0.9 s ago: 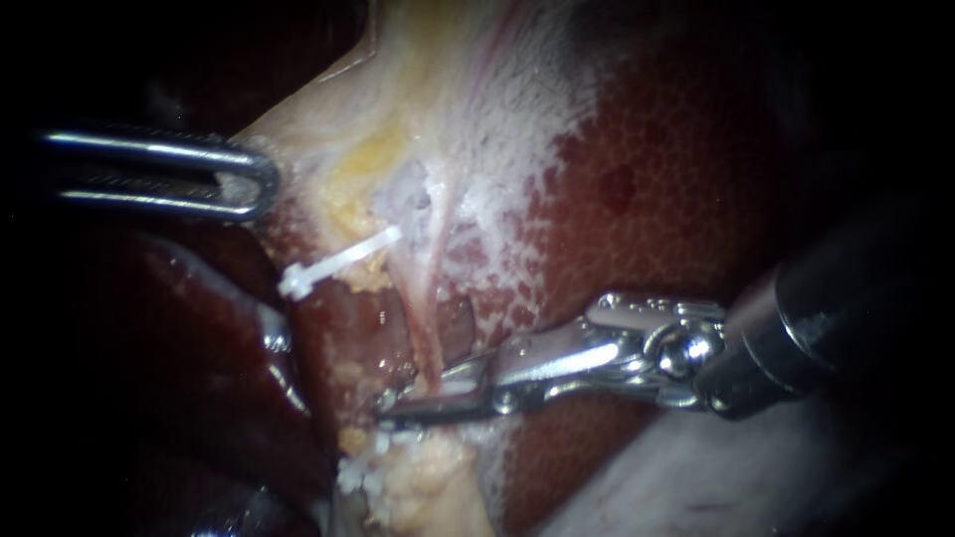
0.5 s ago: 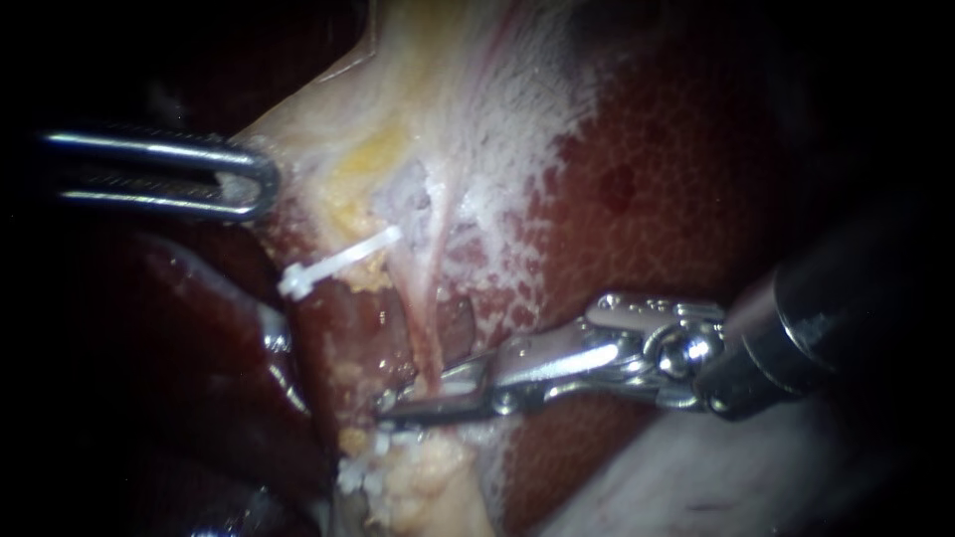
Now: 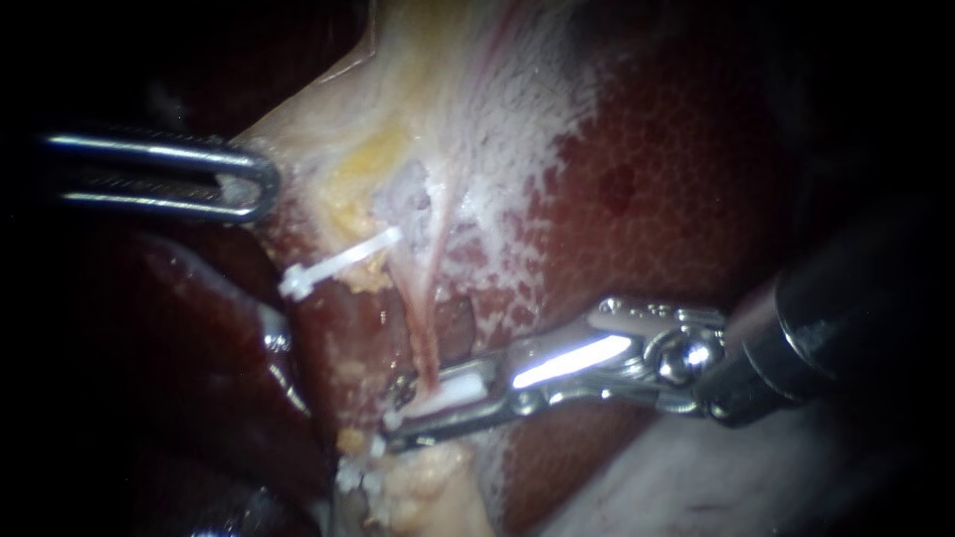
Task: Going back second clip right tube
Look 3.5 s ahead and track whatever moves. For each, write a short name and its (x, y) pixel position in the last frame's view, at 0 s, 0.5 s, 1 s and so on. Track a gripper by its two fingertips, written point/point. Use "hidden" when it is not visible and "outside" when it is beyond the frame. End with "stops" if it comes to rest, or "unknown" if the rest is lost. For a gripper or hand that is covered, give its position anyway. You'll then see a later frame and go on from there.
pale yellowish gallbladder: (380, 137) (380, 137) (379, 137) (380, 138) (384, 140) (404, 142) (421, 143) (434, 143)
white surgical clip: (436, 398) (433, 398) (434, 398) (437, 396) (443, 394) (457, 390) (467, 387) (470, 387)
left gripper: (276, 180)/(273, 197) (275, 180)/(272, 197) (272, 183)/(269, 200) (275, 186)/(272, 203) (284, 190)/(281, 206) (321, 204)/(318, 219) (359, 219)/(355, 234) (388, 232)/(384, 247)
right gripper: (392, 386)/(382, 442) (404, 368)/(391, 447) (454, 355)/(451, 436) (534, 302)/(535, 399) (584, 261)/(588, 373) (587, 261)/(593, 377) stops

